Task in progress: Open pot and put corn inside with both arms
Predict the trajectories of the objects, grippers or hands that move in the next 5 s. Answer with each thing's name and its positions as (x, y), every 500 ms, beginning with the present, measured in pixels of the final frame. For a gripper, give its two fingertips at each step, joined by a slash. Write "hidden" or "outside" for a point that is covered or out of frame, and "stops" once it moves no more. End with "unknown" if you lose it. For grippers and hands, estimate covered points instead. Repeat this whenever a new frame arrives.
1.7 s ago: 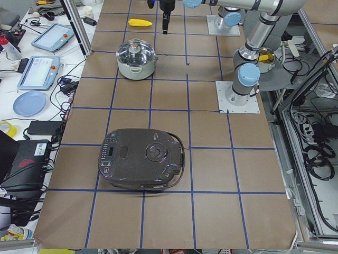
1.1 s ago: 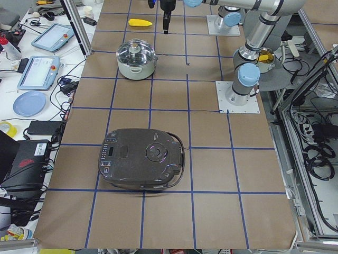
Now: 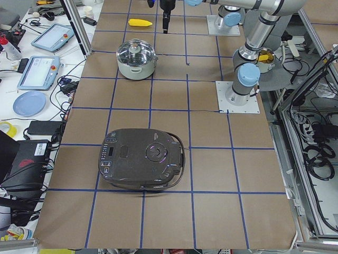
robot's left gripper: (165, 34)/(167, 24) (166, 35)/(168, 24) (166, 35)/(168, 24) (166, 35)/(168, 24) (166, 35)/(168, 24) (163, 39)/(164, 29) (143, 44)/(143, 34) (129, 47)/(130, 37) (131, 52)/(133, 43) (134, 53)/(135, 46) (133, 47)/(134, 42)
robot's right gripper: outside outside outside (144, 6)/outside (139, 17)/(140, 11) (137, 24)/(138, 17) (138, 27)/(139, 20) (138, 29)/(139, 23) (139, 29)/(139, 24) (138, 27)/(138, 24) (137, 23)/(137, 21)

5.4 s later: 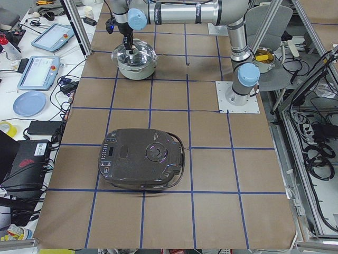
glass pot lid: (130, 55) (136, 77) (140, 94) (142, 99) (143, 105) (145, 110) stops
yellow corn cob: hidden hidden (132, 22) (133, 34) (134, 45) (135, 55) (135, 62) stops
robot's left gripper: (132, 54)/(133, 49) (134, 79)/(136, 72) (140, 95)/(141, 88) (144, 104)/(145, 97) (144, 108)/(145, 101) (143, 108)/(145, 96) (142, 81)/(146, 69) (147, 48)/(151, 38) (160, 39)/(163, 29) (163, 39)/(166, 29) (163, 39)/(166, 29)
robot's right gripper: (135, 20)/(136, 18) (133, 20)/(133, 18) (130, 29)/(131, 26) (133, 44)/(134, 41) (133, 52)/(135, 47) (133, 52)/(136, 45) (132, 29)/(134, 22) (144, 3)/outside outside stops

